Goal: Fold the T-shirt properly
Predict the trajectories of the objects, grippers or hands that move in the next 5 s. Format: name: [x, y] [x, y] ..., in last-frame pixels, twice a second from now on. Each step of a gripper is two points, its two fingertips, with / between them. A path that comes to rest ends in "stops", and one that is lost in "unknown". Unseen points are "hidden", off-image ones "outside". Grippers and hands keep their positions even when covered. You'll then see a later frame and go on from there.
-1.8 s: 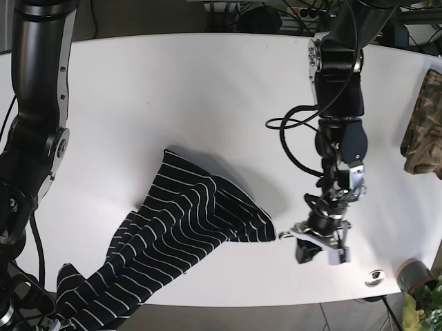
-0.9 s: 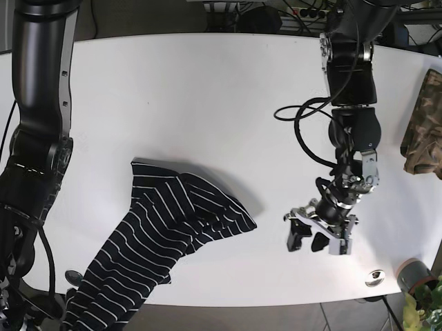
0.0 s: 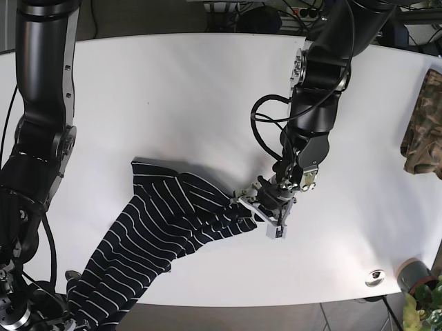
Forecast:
navy white-striped T-shirt: [156, 234] [156, 234] [155, 234] [158, 235] [174, 247] [215, 274] [258, 296] [247, 282] [224, 227] [210, 184] [207, 159]
robot's left gripper: [258, 224]/[237, 224] [246, 224]/[225, 226] [240, 221]/[224, 223] [241, 223]/[239, 223] [287, 251]/[286, 251] [351, 281]/[349, 282] [413, 319]/[411, 320] [397, 284]/[396, 285] [383, 235]/[382, 236] [372, 182]/[370, 183] [380, 149]/[379, 149]
robot's right gripper: outside outside outside outside outside outside outside outside [49, 269]/[45, 269] [52, 194]/[49, 194] [62, 136]/[59, 136]

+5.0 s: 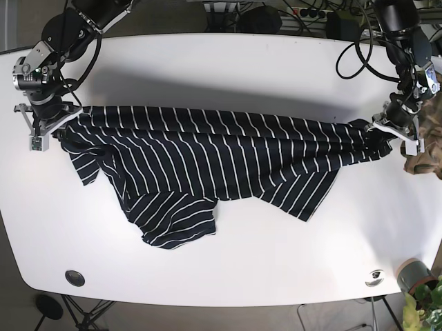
navy white-striped T-shirt: [207, 159] [207, 145] [210, 137] [213, 129] stops
robot's left gripper: [380, 149]/[379, 149] [380, 136]/[378, 137] [385, 129]/[383, 129] [387, 126]/[386, 126] [389, 125]/[387, 125] [388, 125]/[387, 125] [384, 123]/[383, 124] [384, 123]/[382, 124] [381, 123]/[379, 123] [381, 127]/[380, 127] [381, 127]/[380, 127]
robot's right gripper: [62, 136]/[59, 136] [61, 110]/[58, 110] [70, 97]/[67, 97] [76, 90]/[61, 87] [102, 117]/[72, 118] [137, 151]/[106, 157] [144, 165]/[115, 170] [149, 171]/[121, 175] [131, 171]/[103, 171] [141, 168]/[115, 170] [122, 168]/[120, 168]

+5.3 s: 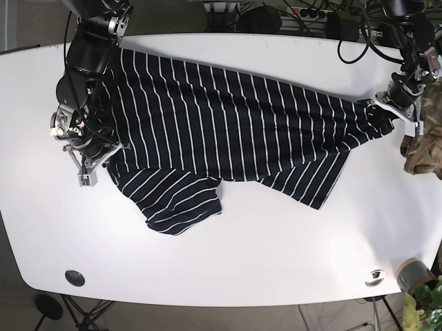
navy white-striped T-shirt: [213, 129] [209, 131] [201, 170] [199, 210] [213, 266] [226, 278] [228, 249] [225, 203] [227, 169] [227, 142] [230, 132]
camouflage garment: [427, 126] [427, 126] [427, 126] [427, 126] [431, 135] [433, 181] hidden hidden hidden hidden hidden
robot's left gripper: [381, 128]/[380, 129] [375, 161]/[374, 161] [380, 217]/[378, 217] [372, 278]/[370, 278] outside outside [394, 282]/[393, 282] [391, 208]/[389, 208] [391, 150]/[390, 150] [390, 119]/[389, 118] [395, 109]/[385, 106]
robot's right gripper: [113, 164]/[111, 164] [111, 169]/[109, 169] [84, 209]/[81, 209] [71, 279]/[68, 279] outside outside [37, 279]/[35, 279] [53, 190]/[50, 190] [64, 134]/[62, 134] [75, 94]/[73, 94] [89, 81]/[67, 82]

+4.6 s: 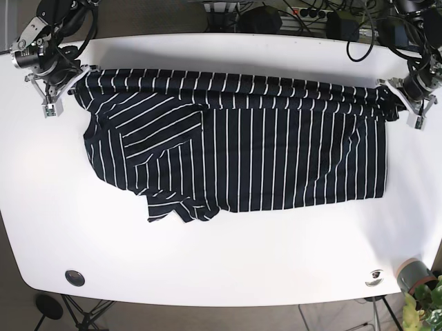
navy white-striped T-shirt: [227, 137] [231, 130] stops
robot's left gripper: [390, 112]/[388, 112] [398, 110]/[383, 106] [405, 141]/[388, 138] [406, 156]/[389, 154] [405, 155]/[389, 153] [405, 155]/[389, 153] [412, 167]/[394, 165] [409, 172]/[387, 174] [392, 169]/[372, 174] [382, 167]/[363, 171] [368, 164]/[367, 164]
robot's right gripper: [78, 90]/[75, 90] [92, 81]/[64, 82] [90, 120]/[62, 119] [105, 160]/[80, 160] [109, 167]/[87, 166] [126, 165]/[104, 164] [115, 160]/[114, 160] stops

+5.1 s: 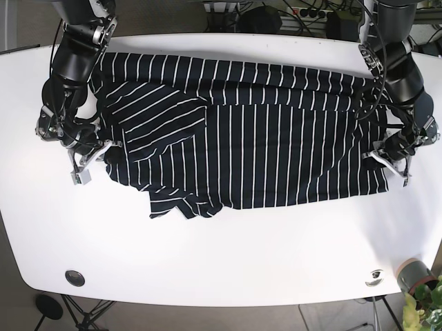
navy white-striped T-shirt: [231, 129] [231, 171] [231, 213] [231, 255] [227, 292] [233, 285] [228, 244] [216, 205] [215, 180] [218, 163] [221, 154]
robot's left gripper: [368, 164]/[368, 164] [371, 166]/[371, 166] [377, 206]/[377, 206] [400, 284]/[400, 284] outside [415, 323]/[415, 323] [403, 255]/[403, 255] [394, 188]/[394, 188] [395, 134]/[395, 134] [397, 111]/[397, 111] [401, 95]/[401, 95]
robot's right gripper: [118, 160]/[116, 160] [110, 171]/[109, 171] [99, 207]/[97, 207] [75, 283]/[73, 284] outside outside [55, 261]/[54, 261] [64, 184]/[63, 184] [74, 137]/[72, 137] [80, 109]/[78, 110] [83, 93]/[80, 93]

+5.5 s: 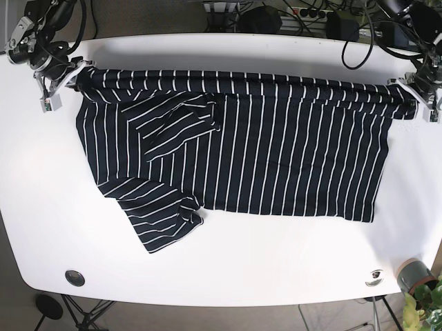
navy white-striped T-shirt: [224, 147] [224, 149] [224, 148] [224, 149] [223, 149] [223, 149] [223, 148] [223, 148] [224, 147] [230, 142] [237, 137]
robot's left gripper: [412, 106]/[412, 106] [408, 129]/[408, 129] [406, 130]/[399, 129] [414, 141]/[395, 141] [415, 152]/[395, 151] [415, 150]/[396, 148] [410, 143]/[391, 140] [393, 137]/[374, 134] [392, 125]/[373, 123] [395, 102]/[377, 100] [405, 82]/[386, 79]
robot's right gripper: [86, 88]/[83, 88] [85, 89]/[83, 89] [88, 90]/[86, 90] [93, 91]/[76, 91] [96, 92]/[68, 91] [98, 98]/[70, 99] [101, 100]/[73, 104] [104, 80]/[97, 81] [105, 78]/[97, 79] [97, 78]/[89, 79] [98, 91]/[87, 94]

